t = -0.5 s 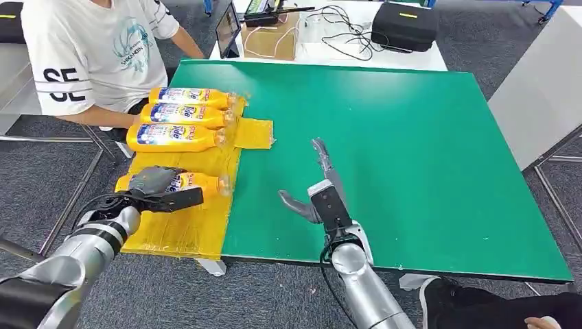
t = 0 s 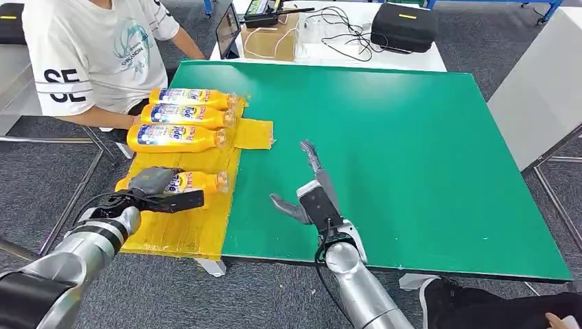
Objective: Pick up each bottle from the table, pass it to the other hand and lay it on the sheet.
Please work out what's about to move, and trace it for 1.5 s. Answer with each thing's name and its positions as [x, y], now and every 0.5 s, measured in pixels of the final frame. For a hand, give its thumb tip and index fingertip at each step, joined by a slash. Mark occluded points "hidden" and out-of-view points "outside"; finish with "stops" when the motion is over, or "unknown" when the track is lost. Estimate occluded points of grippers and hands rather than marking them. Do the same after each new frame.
left robot hand: [182, 199]/[185, 170] [191, 200]/[186, 163] [203, 209]/[193, 159] [220, 206]/[206, 151]

